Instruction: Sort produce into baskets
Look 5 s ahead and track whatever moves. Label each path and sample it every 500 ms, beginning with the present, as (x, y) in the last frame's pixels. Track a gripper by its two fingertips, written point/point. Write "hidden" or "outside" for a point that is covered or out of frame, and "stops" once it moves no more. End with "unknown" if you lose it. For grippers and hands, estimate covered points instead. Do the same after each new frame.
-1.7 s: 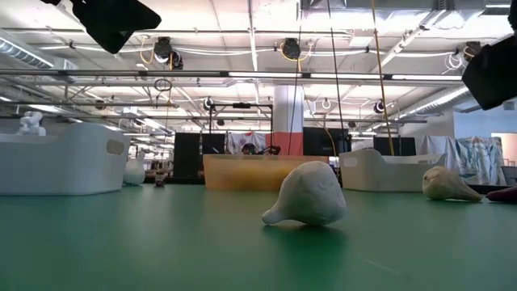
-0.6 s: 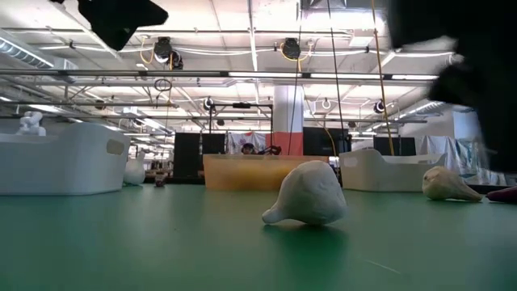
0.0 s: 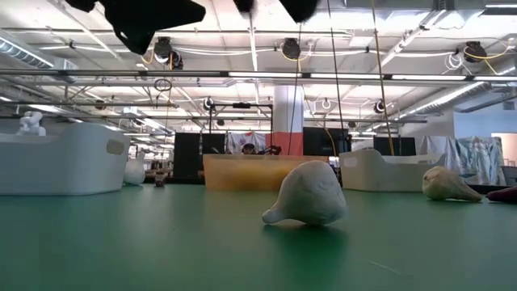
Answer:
dark purple eggplant: (245, 5) hidden hidden hidden hidden (86, 65) (32, 108) hidden hidden hidden hidden
robot's left gripper: (202, 11)/outside outside outside outside outside (83, 84)/(81, 80) (18, 122)/(20, 121) (10, 128)/(19, 126) (93, 92)/(105, 85) (154, 132)/(168, 130) (151, 165)/(166, 167)
robot's right gripper: outside outside outside outside outside outside/(226, 8) outside/(251, 33) (275, 41)/(272, 66) (277, 50)/(275, 74) (272, 51)/(272, 74) (287, 70)/(283, 87)

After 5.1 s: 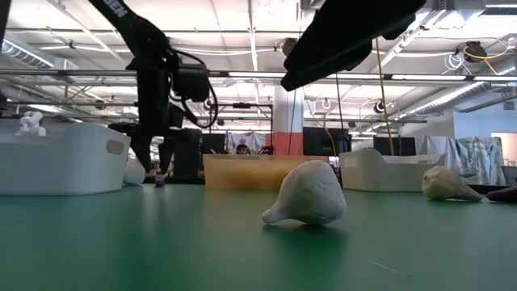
dark purple eggplant: (159, 180) (159, 180) (162, 180) (163, 180) (166, 176) (151, 127) (95, 89) (69, 89) hidden hidden hidden
robot's left gripper: (148, 170)/(164, 172) (153, 172)/(169, 173) (152, 183)/(169, 184) (157, 184)/(167, 185) (161, 180)/(167, 181) (153, 120)/(157, 120) (75, 83)/(79, 81) (49, 88)/(50, 86) (52, 107)/(51, 107) (70, 106)/(68, 108) (116, 80)/(110, 71)
robot's right gripper: (289, 73)/(284, 89) (292, 75)/(286, 90) (302, 69)/(292, 86) (302, 70)/(292, 86) (300, 67)/(292, 85) (295, 63)/(290, 85) (277, 36)/(278, 70) (276, 34)/(278, 69) (276, 34)/(278, 70) (376, 64)/(366, 83) (510, 111)/(484, 111)

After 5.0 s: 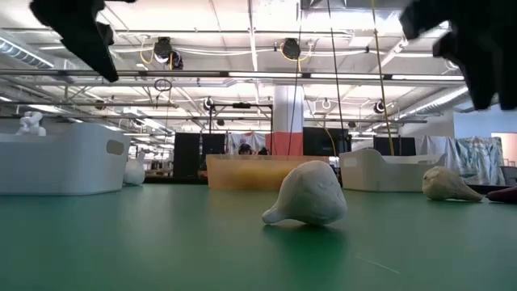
dark purple eggplant: (506, 196) (506, 196) (506, 196) (506, 196) (506, 195) (461, 162) (337, 108) (191, 87) (113, 96) (94, 112) hidden
robot's left gripper: (116, 80)/(110, 71) (158, 13)/outside (165, 6)/outside (162, 2)/outside (162, 1)/outside (162, 2)/outside (162, 29)/(155, 8) (157, 71)/(159, 58) (162, 89)/(169, 81) (157, 102)/(164, 95) (154, 107)/(160, 99)
robot's right gripper: (510, 111)/(484, 111) outside/(513, 155) outside/(502, 179) outside/(507, 195) outside/(514, 195) (475, 166)/(473, 166) (328, 97)/(329, 100) (180, 74)/(184, 78) (98, 80)/(104, 83) (86, 99)/(95, 103) (86, 100)/(106, 109)

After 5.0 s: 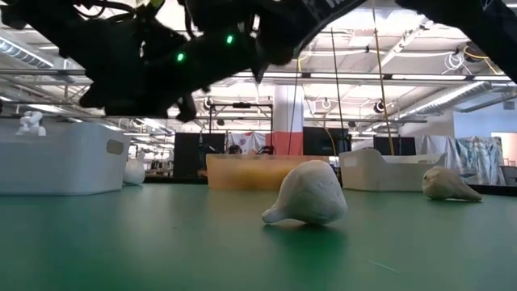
robot's left gripper: (154, 107)/(160, 99) (137, 99)/(135, 82) outside outside outside outside outside outside outside (29, 83)/(29, 82) (262, 50)/(262, 50)
robot's right gripper: (86, 100)/(106, 109) (183, 88)/(193, 99) (251, 58)/(250, 81) (264, 2)/(261, 37) outside/(260, 28) outside/(260, 28) outside/(259, 28) outside/(259, 28) outside/(259, 28) (302, 13)/(290, 41) (356, 67)/(348, 61)

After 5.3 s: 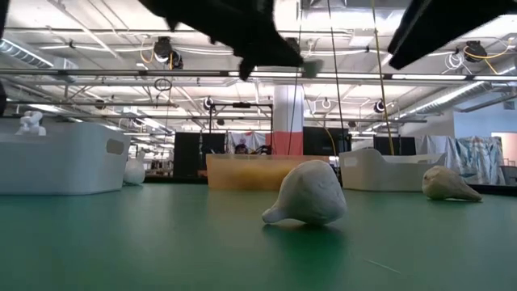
white garlic bulb: (310, 68) (362, 91) (379, 133) (380, 143) hidden hidden hidden hidden hidden hidden hidden
robot's left gripper: (300, 60)/(300, 60) (353, 83)/(353, 83) (373, 123)/(373, 123) (371, 129)/(374, 128) (350, 113)/(356, 106) (257, 60)/(259, 56) (217, 16)/(217, 9) (204, 10)/outside (208, 18)/(204, 6) stops
robot's right gripper: (394, 64)/(392, 51) (430, 64)/(431, 63) (430, 83)/(435, 86) (421, 75)/(426, 80) (424, 64)/(425, 73) (450, 21)/(441, 43) outside outside outside outside outside

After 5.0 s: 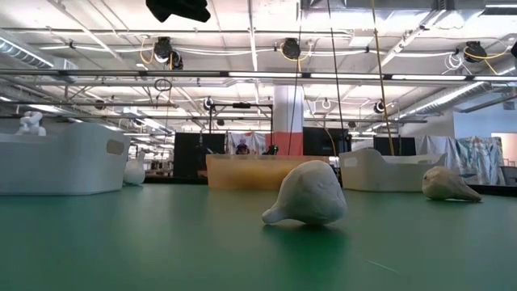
robot's left gripper: (208, 18)/(204, 6) (208, 18)/(204, 6) (190, 27)/(185, 18) (159, 47)/(159, 42) (172, 52)/(171, 47) (179, 42)/(177, 35) (165, 3)/outside (158, 35)/(150, 25) (165, 35)/(158, 25) stops
robot's right gripper: outside outside (368, 128)/(364, 127) (345, 119)/(346, 118) (374, 143)/(377, 141) (377, 147)/(380, 144) (371, 139)/(376, 137) (355, 119)/(363, 121) (321, 139)/(334, 141) (319, 184)/(335, 184) (311, 185)/(329, 186)

